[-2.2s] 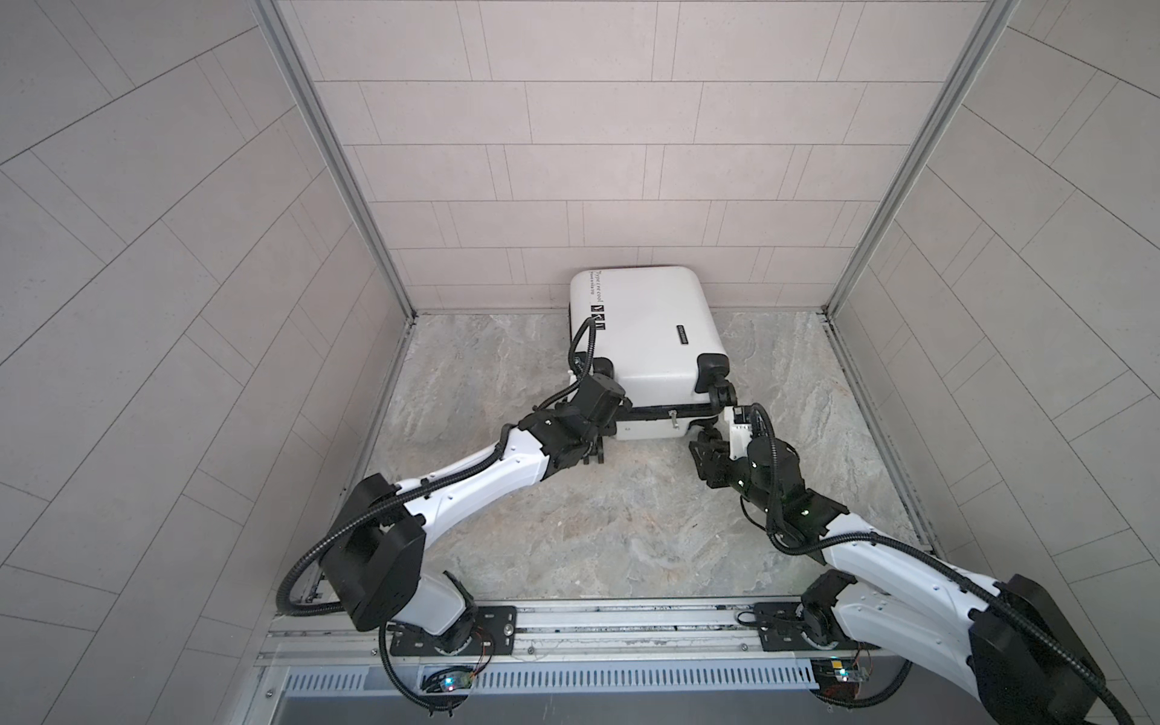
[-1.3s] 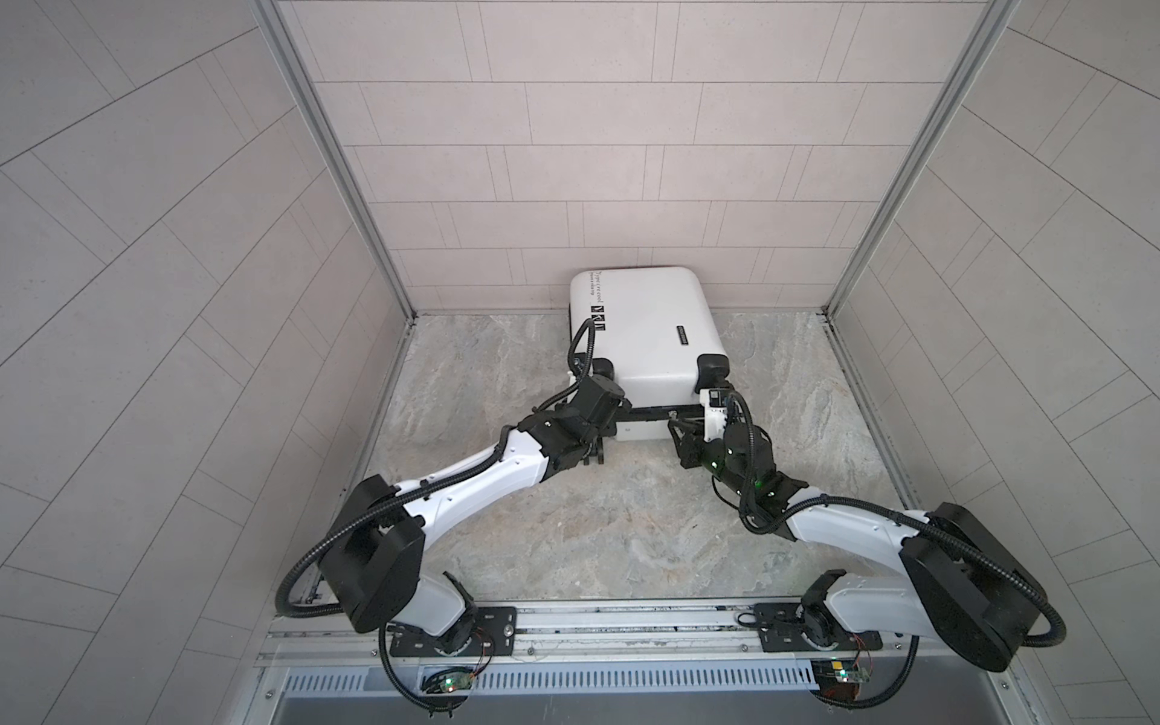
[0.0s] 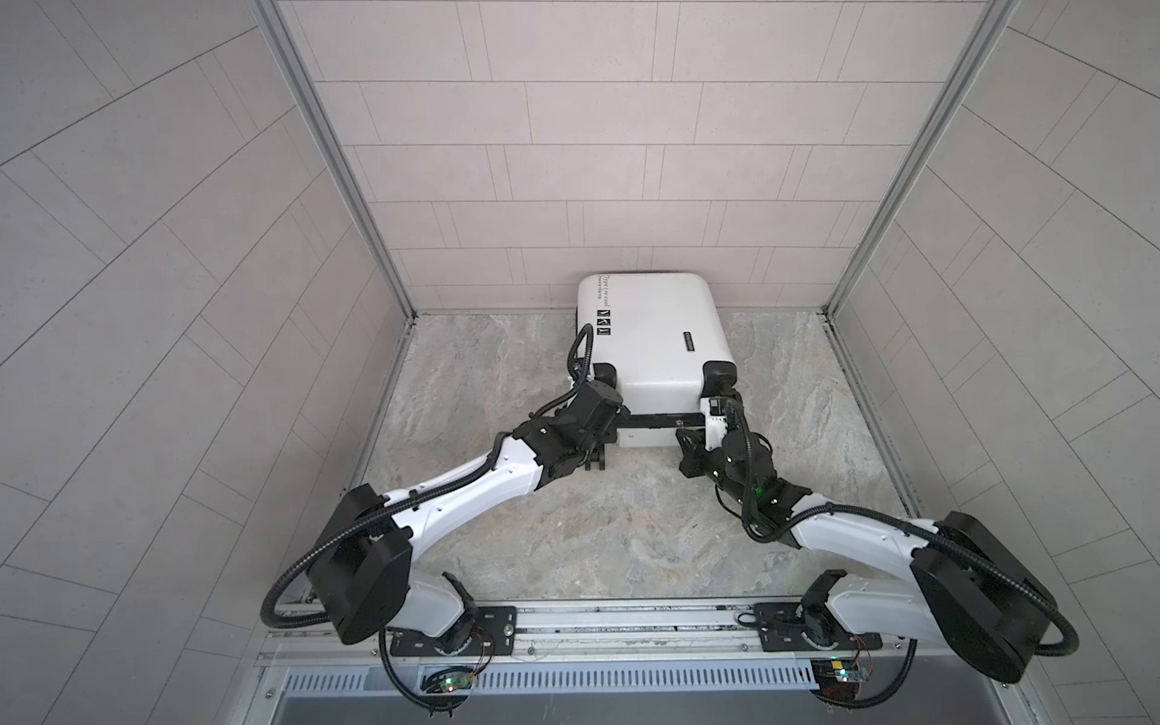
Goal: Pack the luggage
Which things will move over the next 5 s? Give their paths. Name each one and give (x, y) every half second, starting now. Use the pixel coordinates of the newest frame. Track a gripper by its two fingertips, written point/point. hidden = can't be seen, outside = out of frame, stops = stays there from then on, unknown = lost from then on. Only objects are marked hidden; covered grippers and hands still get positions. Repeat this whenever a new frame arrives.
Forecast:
white hard-shell suitcase: (656, 359) (667, 366) (665, 366) (642, 366) (633, 366) (629, 364) stops
left gripper: (607, 397)/(629, 413) (614, 401)/(634, 419) (611, 399)/(631, 417) (580, 395)/(602, 410) (570, 388)/(590, 403) (651, 406)/(667, 423) (700, 402)/(720, 420) stops
right gripper: (678, 428)/(683, 428) (703, 435)/(709, 435) (715, 445)/(719, 450) (714, 428)/(718, 431) (707, 428)/(711, 431) stops

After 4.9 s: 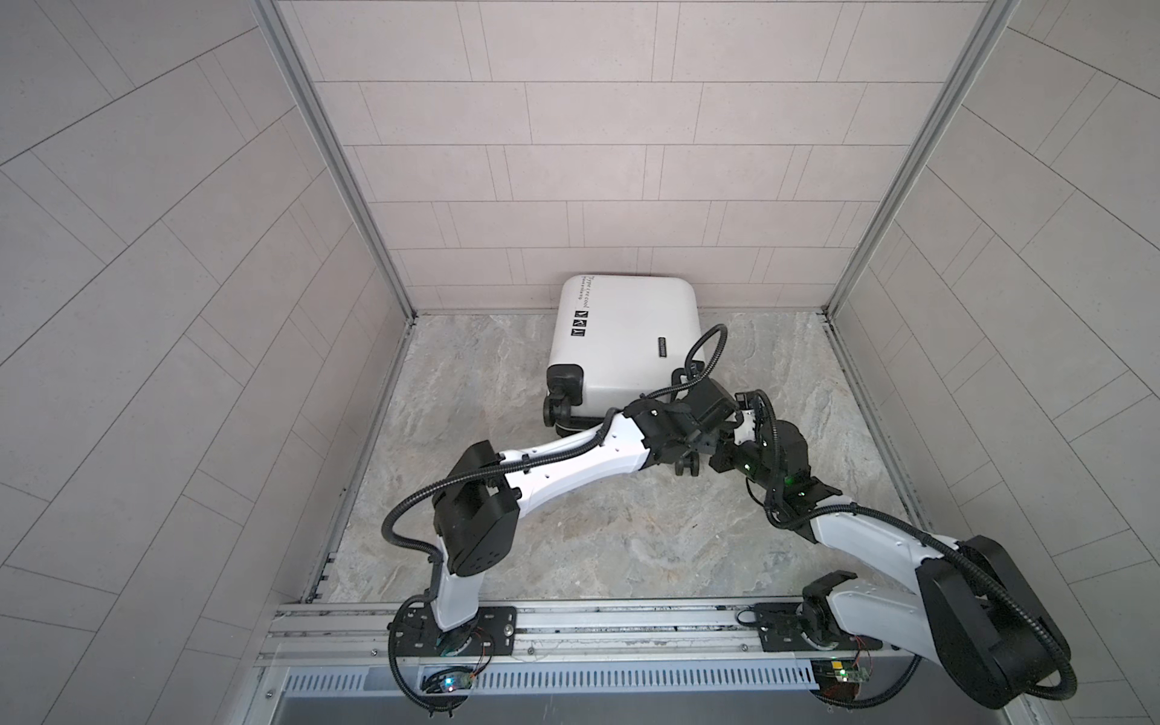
white hard-shell suitcase: (625, 364) (614, 362) (607, 364) (605, 366) (601, 369) (597, 372) (593, 377) (588, 382) (582, 386) stops
left gripper: (694, 404)/(714, 422) (681, 408)/(701, 426) (665, 415)/(687, 433) (656, 423)/(678, 444) (649, 429)/(669, 451) (641, 435)/(659, 459) (628, 445)/(645, 469) (616, 455)/(632, 478) (604, 462)/(620, 484) (600, 462)/(616, 484) (587, 468)/(604, 489)
right gripper: (703, 430)/(707, 433) (691, 433)/(694, 437) (683, 430)/(687, 433) (679, 422)/(682, 426) (675, 411)/(678, 415) (676, 403)/(680, 407) (678, 400)/(682, 403) (680, 396)/(684, 399) (681, 390)/(685, 393) (683, 390)/(687, 393) (685, 375)/(689, 379)

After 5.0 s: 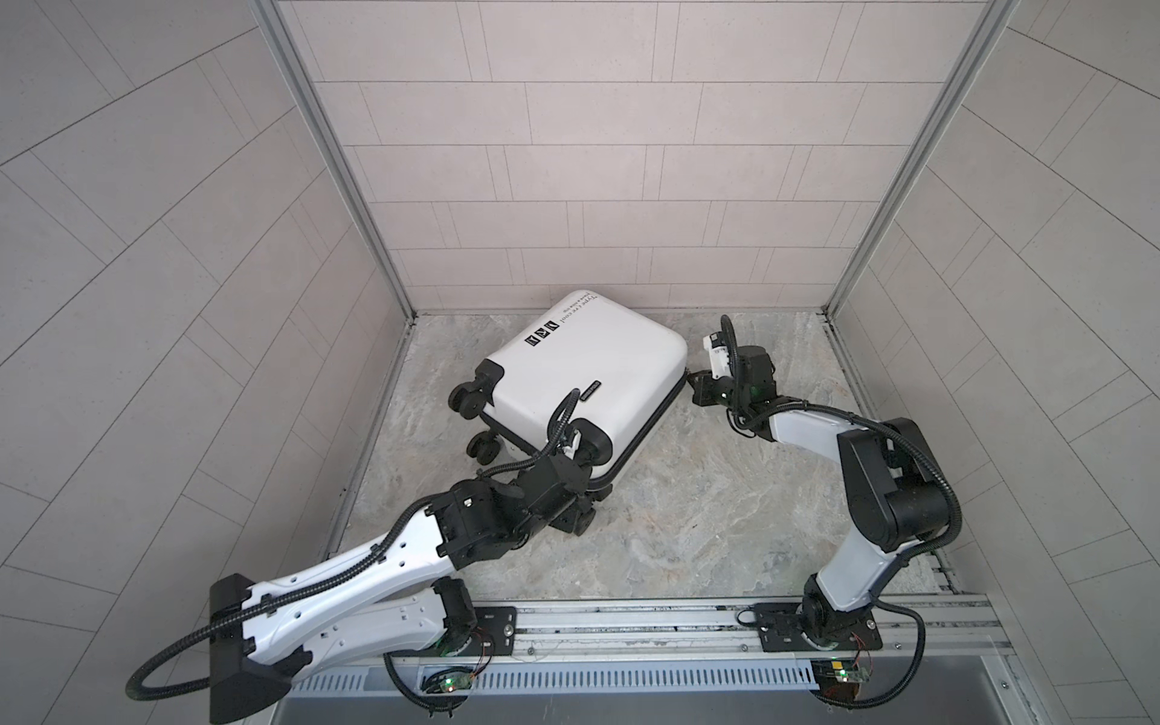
white hard-shell suitcase: (575, 390) (574, 382) (576, 379) (576, 379) (576, 379) (576, 379) (570, 381) (562, 382) (559, 382) (555, 376) (550, 367)
left gripper: (587, 468)/(604, 489) (574, 471)/(588, 493) (552, 454)/(561, 477) (540, 415)/(546, 439) (534, 396)/(541, 417) (531, 381)/(538, 402) (521, 377)/(531, 399) (512, 375)/(521, 397) (507, 371)/(516, 394) (499, 348)/(508, 370) (490, 321)/(501, 342)
right gripper: (685, 375)/(689, 379) (694, 358)/(697, 367) (704, 333)/(708, 349) (683, 310)/(692, 329) (660, 313)/(672, 332) (652, 322)/(667, 341) (642, 345)/(660, 367) (633, 345)/(650, 367) (649, 305)/(661, 325) (637, 298)/(651, 317) (617, 300)/(635, 316)

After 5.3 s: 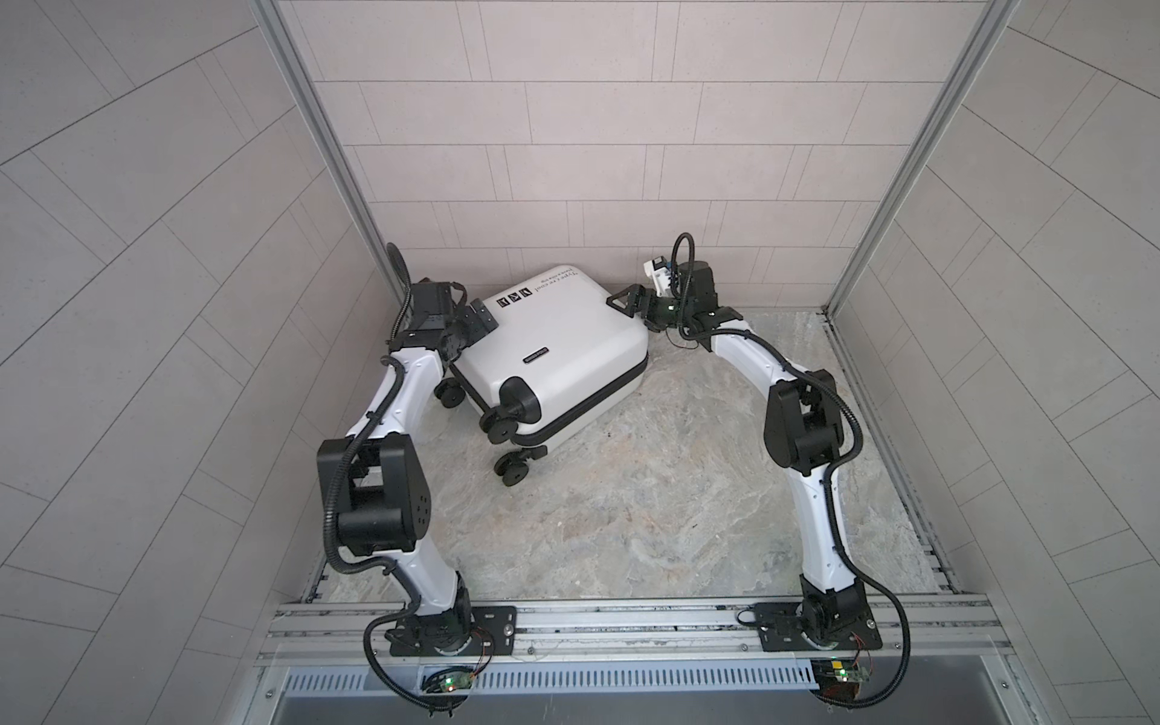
white hard-shell suitcase: (547, 362) (543, 379) (558, 393) (608, 397) (635, 399) (636, 399) (636, 399) (636, 399) (632, 395) (606, 395) (578, 399)
left gripper: (486, 306)/(497, 326) (480, 306)/(491, 328) (500, 308)/(509, 331) (556, 310)/(563, 335) (582, 314)/(585, 343) (591, 381)/(586, 419) (591, 463)/(584, 504) (577, 469)/(577, 505) (566, 449)/(571, 481) (542, 440)/(549, 468) (515, 430)/(526, 456)
right gripper: (607, 301)/(627, 315) (605, 341)/(626, 357) (626, 384)/(649, 401) (684, 391)/(701, 410) (729, 386)/(738, 407) (731, 356)/(739, 377) (705, 318)/(716, 335) (679, 301)/(694, 314) (668, 304)/(686, 317) (657, 332)/(678, 346) (642, 370)/(666, 386)

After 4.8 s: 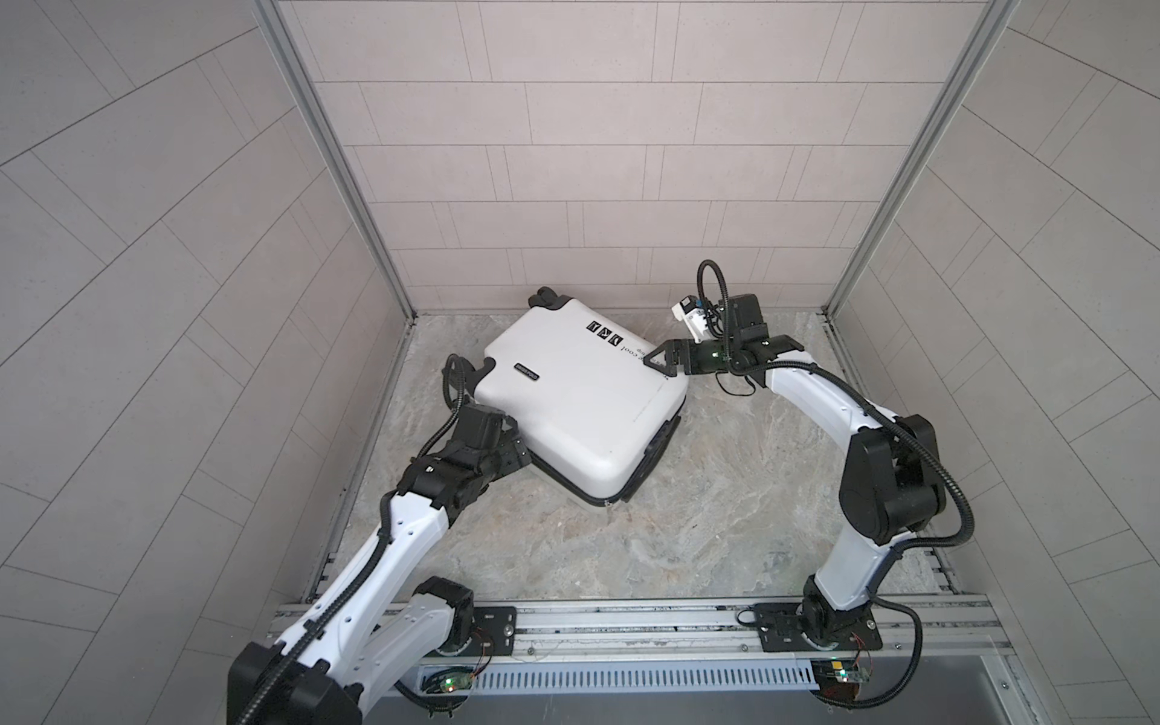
white hard-shell suitcase: (578, 399) (577, 401) (584, 402) (591, 402) (605, 395) (633, 386) (633, 386) (633, 386) (633, 382) (637, 365) (638, 359)
left gripper: (518, 435)/(529, 460) (509, 422)/(520, 447) (508, 414)/(518, 440) (500, 390)/(511, 413) (508, 350)/(518, 372) (546, 345)/(555, 369) (555, 409)/(552, 444) (582, 481)/(568, 518) (591, 463)/(582, 495) (600, 439)/(593, 470) (587, 459)/(578, 491)
right gripper: (643, 361)/(667, 375) (640, 389)/(665, 407) (644, 403)/(668, 427) (651, 411)/(676, 433) (660, 399)/(683, 422) (681, 401)/(704, 422) (691, 450)/(717, 475) (684, 472)/(706, 495) (678, 454)/(698, 477) (681, 430)/(699, 449) (686, 428)/(704, 447)

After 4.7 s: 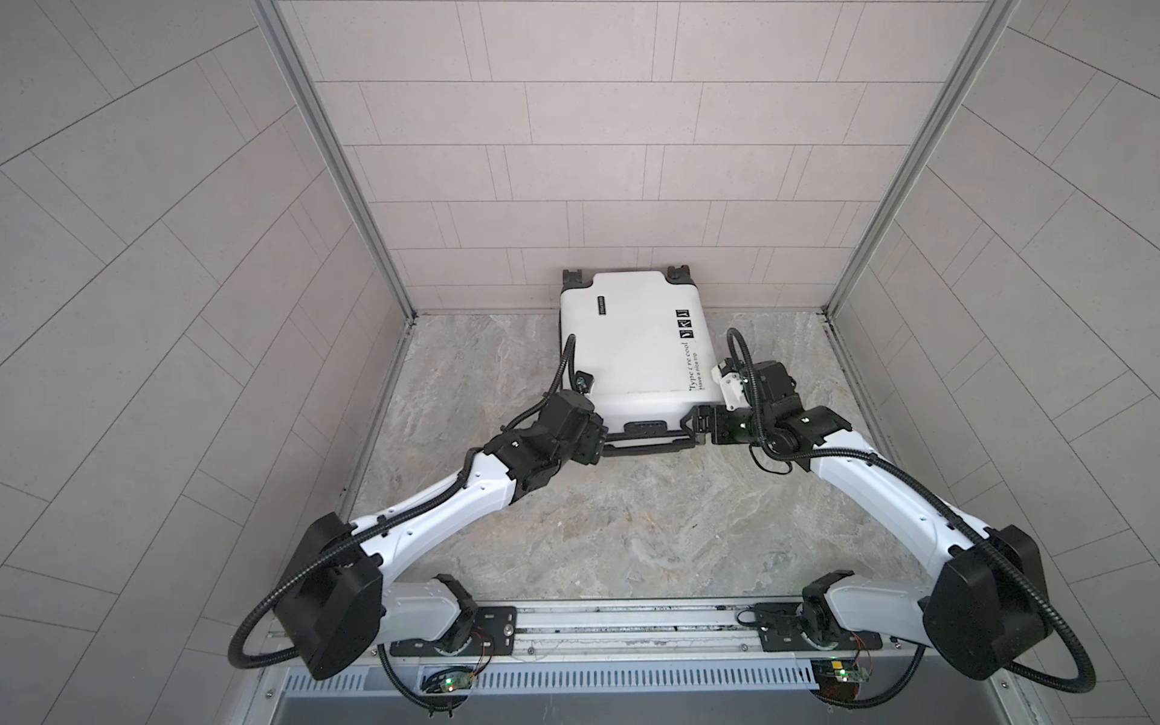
left gripper: (604, 431)/(596, 462) (578, 472)/(569, 505) (575, 459)/(570, 483) (576, 449)/(572, 468) (575, 444)/(574, 462) (571, 445)/(569, 463) (569, 447)/(567, 464) (576, 450)/(573, 464) (590, 450)/(586, 461) (616, 447)/(612, 456) (650, 443)/(647, 452)
right gripper: (681, 422)/(700, 440) (688, 431)/(706, 451) (689, 431)/(707, 451) (689, 431)/(707, 453) (687, 431)/(706, 452) (688, 423)/(706, 443) (695, 397)/(714, 419) (695, 382)/(715, 405) stops

